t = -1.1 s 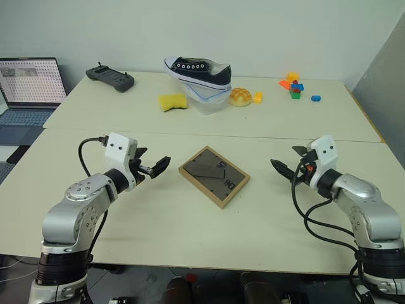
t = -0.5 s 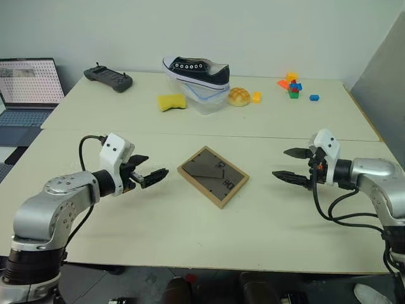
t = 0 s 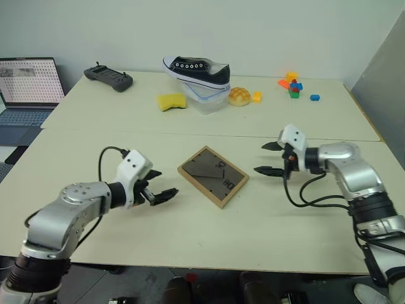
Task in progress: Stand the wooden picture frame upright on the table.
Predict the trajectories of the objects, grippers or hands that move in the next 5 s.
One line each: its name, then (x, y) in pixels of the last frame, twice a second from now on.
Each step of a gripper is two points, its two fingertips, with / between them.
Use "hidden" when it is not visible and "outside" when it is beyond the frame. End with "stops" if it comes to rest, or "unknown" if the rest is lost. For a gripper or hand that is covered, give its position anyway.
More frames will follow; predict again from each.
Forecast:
wooden picture frame: (214, 177) (216, 179) (218, 181) (223, 183) (220, 183) (214, 182) (207, 178) (216, 161) (220, 144) (218, 142) (220, 144)
left gripper: (178, 190)/(162, 173) (188, 187)/(176, 175) (194, 182)/(189, 177) (198, 181)/(196, 179) (192, 182)/(190, 182) (207, 198)/(202, 199) (212, 196)/(207, 199) (218, 182)/(213, 186) (222, 170)/(218, 173) (219, 170)/(216, 173) (221, 171)/(216, 176)
right gripper: (254, 168)/(261, 147) (247, 171)/(253, 157) (244, 177)/(247, 171) (248, 178)/(249, 177) (252, 181)/(253, 180) (237, 187)/(238, 185) (230, 188)/(232, 186) (237, 160)/(241, 155) (224, 136)/(235, 125) (216, 144)/(230, 126) (235, 148)/(242, 138)

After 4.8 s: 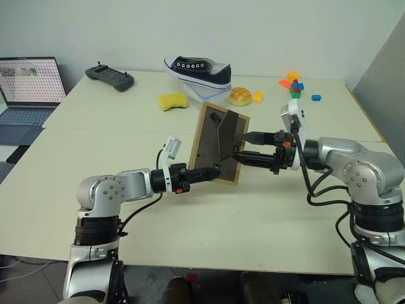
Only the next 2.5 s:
wooden picture frame: (219, 143) (223, 146) (227, 148) (230, 145) (233, 137) (228, 143)
left gripper: (220, 172)/(216, 175) (223, 170)/(216, 178) (227, 168)/(217, 181) (222, 163)/(215, 174) (207, 160)/(193, 157) (197, 163)/(178, 148)
right gripper: (232, 156)/(241, 136) (240, 136)/(243, 140) (246, 123)/(245, 143) (246, 129)/(247, 144) (238, 144)/(242, 145) (228, 159)/(235, 154)

